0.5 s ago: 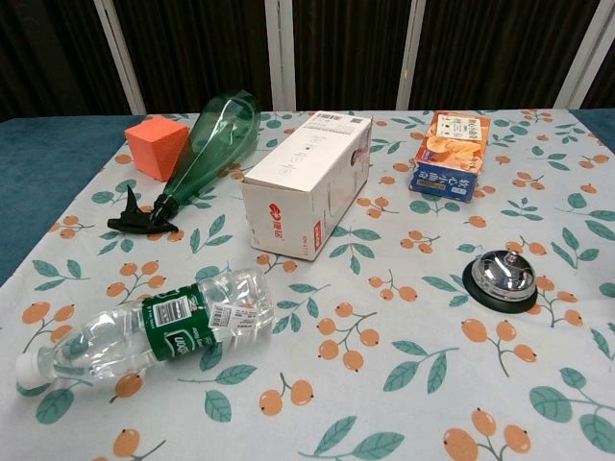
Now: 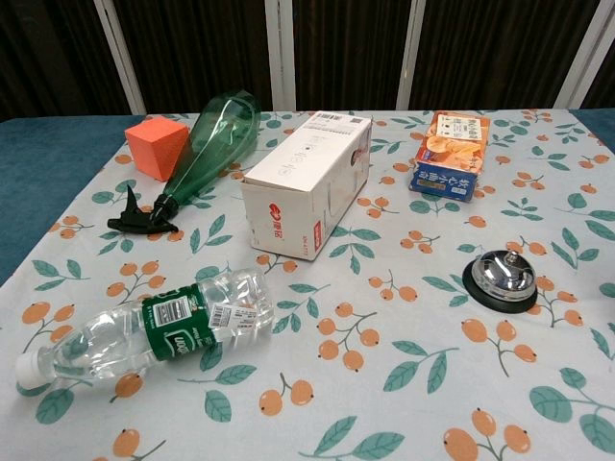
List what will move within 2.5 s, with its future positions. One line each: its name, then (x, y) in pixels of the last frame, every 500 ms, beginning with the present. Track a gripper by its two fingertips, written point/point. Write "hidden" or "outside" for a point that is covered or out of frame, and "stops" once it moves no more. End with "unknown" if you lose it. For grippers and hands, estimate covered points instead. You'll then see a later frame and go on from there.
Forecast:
gripper with orange fingertips: outside (570, 187)/(613, 245) (513, 230)/(577, 287) (508, 247)/(572, 306) (507, 247)/(570, 304) outside

